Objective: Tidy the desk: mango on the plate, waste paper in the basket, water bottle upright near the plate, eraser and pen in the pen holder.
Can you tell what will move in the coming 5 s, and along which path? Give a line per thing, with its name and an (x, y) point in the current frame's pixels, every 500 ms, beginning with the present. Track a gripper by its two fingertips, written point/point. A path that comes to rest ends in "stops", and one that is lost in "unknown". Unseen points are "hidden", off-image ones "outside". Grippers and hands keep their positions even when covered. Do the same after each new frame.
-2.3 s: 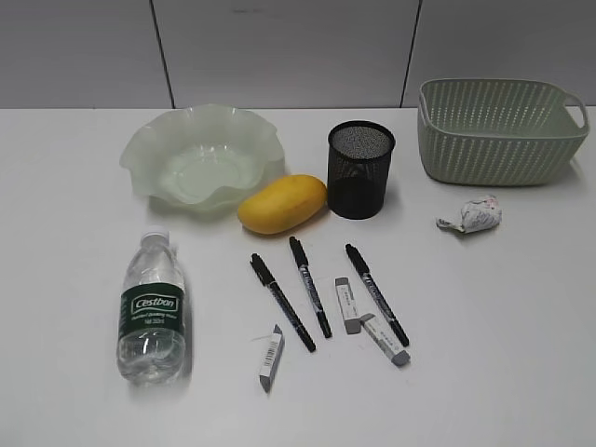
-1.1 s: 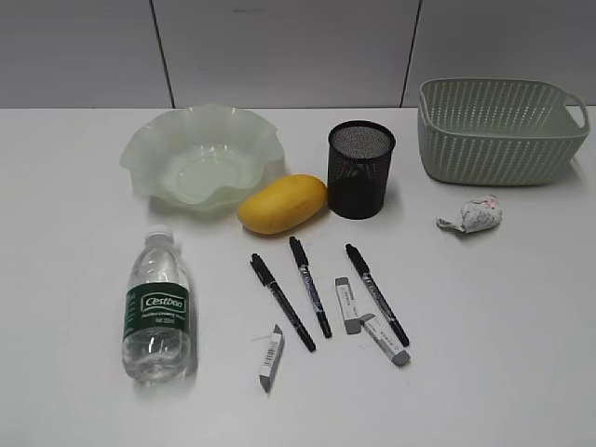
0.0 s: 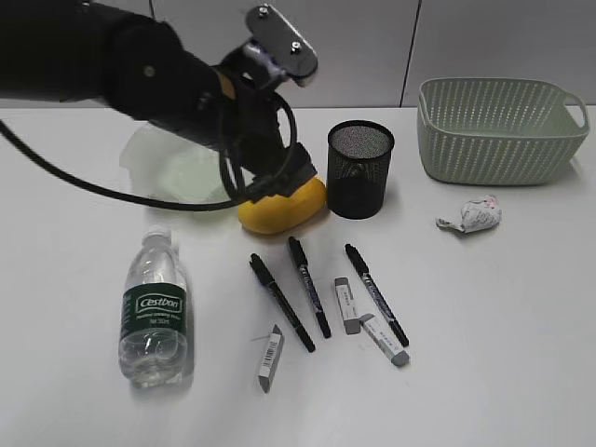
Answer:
yellow mango: (282, 204) (281, 204) (281, 203) (276, 203) (268, 202) (252, 179) (221, 116) (215, 130) (217, 170) stops
robot's left gripper: (275, 133)/(306, 173) (298, 146)/(320, 186) (302, 169)/(323, 209) (303, 177)/(321, 215) (292, 190)/(304, 225) (297, 137)/(319, 170) (245, 44)/(277, 71) (218, 117)/(253, 142) (172, 81)/(207, 96) outside outside

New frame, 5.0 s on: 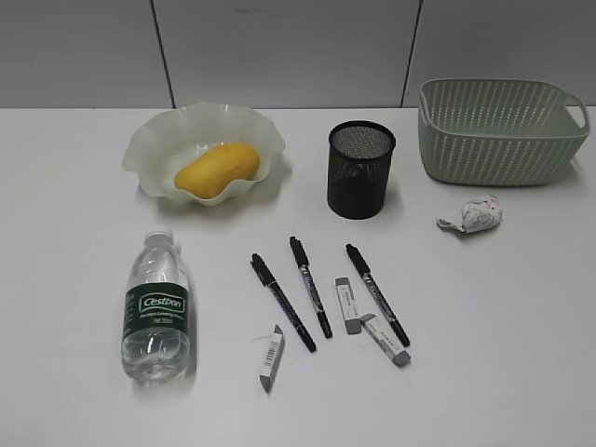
crumpled white paper: (475, 215) (475, 215) (475, 215) (477, 206) (499, 122) (510, 68) (488, 126) stops
robot's left gripper: outside outside outside outside outside outside outside outside outside (61, 190)/(113, 202) (99, 250)/(161, 244)
robot's right gripper: outside outside (487, 189)/(530, 204) (468, 235)/(502, 244) (520, 141)/(521, 141) (509, 78)/(557, 73) (592, 122)/outside outside stops

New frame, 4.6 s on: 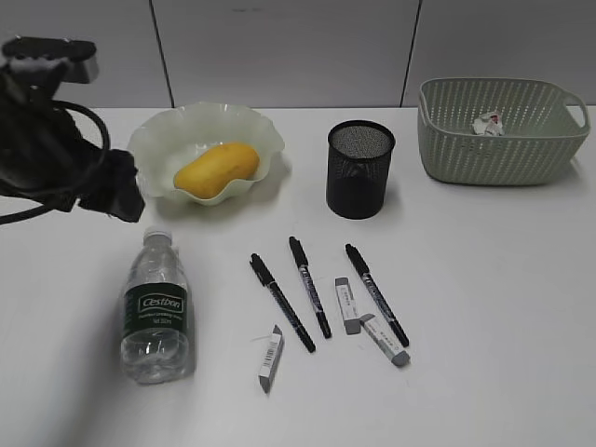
green-labelled water bottle: (155, 310) (155, 310) (153, 310) (162, 262) (171, 214) (170, 206) (166, 210) stops
robot's left gripper: (73, 202)/(133, 210) (107, 254)/(167, 246) (134, 272)/(170, 266) (114, 136)/(149, 139) (161, 152)/(187, 171) (175, 163)/(200, 182) (153, 146)/(195, 173) outside/(42, 157) outside stops
robot's right gripper: outside outside outside outside outside outside outside outside outside outside (514, 261)/(558, 249)

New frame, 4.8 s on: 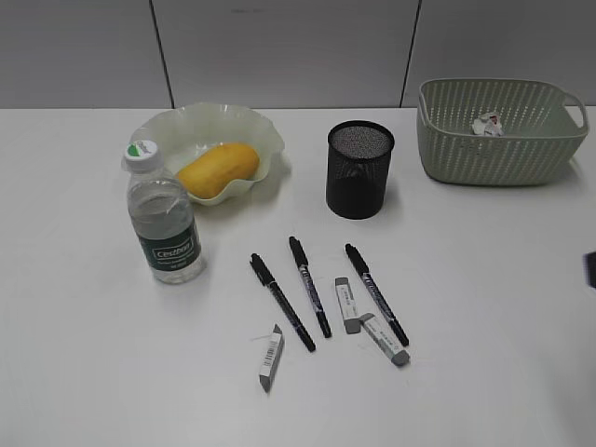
black marker pen: (377, 294) (377, 294) (377, 294) (381, 295) (379, 207) (365, 57) (368, 110) (372, 160) stops
robot's right gripper: outside (412, 251)/(448, 243) (348, 252)/(376, 242) (350, 268)/(369, 261) (361, 230)/(371, 226) (357, 5)/(370, 0) (344, 103)/(366, 97) (358, 82)/(396, 64) outside outside outside

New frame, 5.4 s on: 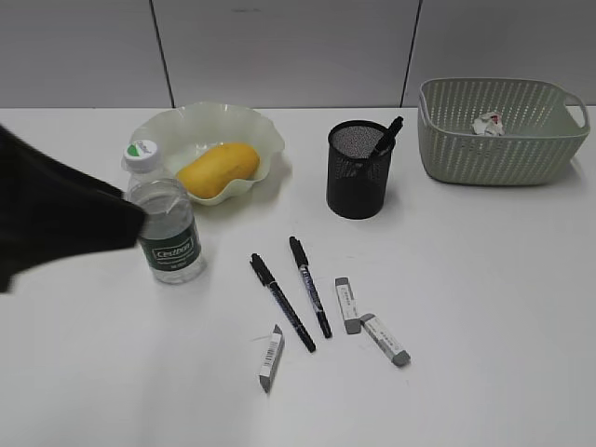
black marker pen: (282, 302) hidden (282, 302) (282, 301) (282, 300) (317, 222) (362, 119) (371, 102) (374, 154) stops
robot's left gripper: (117, 210)/(135, 227) (291, 290)/(317, 303) (252, 294)/(292, 285) (264, 288)/(292, 279) (275, 283)/(285, 280) (307, 204)/(314, 203) (388, 20)/(394, 22) (374, 82)/(379, 84) (364, 71)/(389, 81) (287, 16)/(308, 22) (141, 82)/(160, 98)

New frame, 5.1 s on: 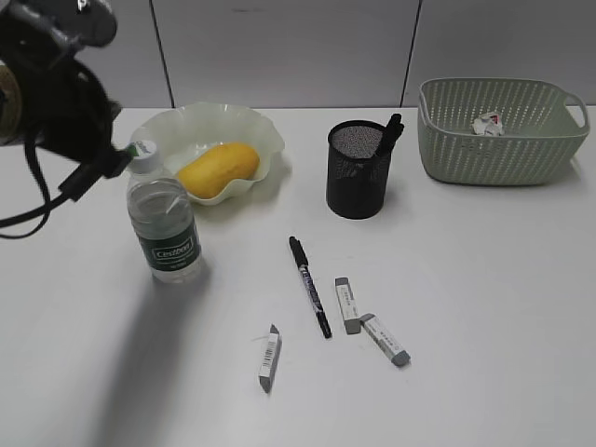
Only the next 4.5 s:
black marker pen: (310, 287) (310, 287) (310, 287) (310, 287) (310, 287) (310, 287) (310, 287) (311, 266) (332, 68) (340, 106)
robot's left gripper: (88, 102)/(107, 118) outside outside stops
robot's right gripper: outside outside outside outside (490, 261)/(537, 244) (295, 232)/(330, 222) (288, 260)/(318, 252) (295, 251)/(305, 248) outside (354, 70)/(364, 69)

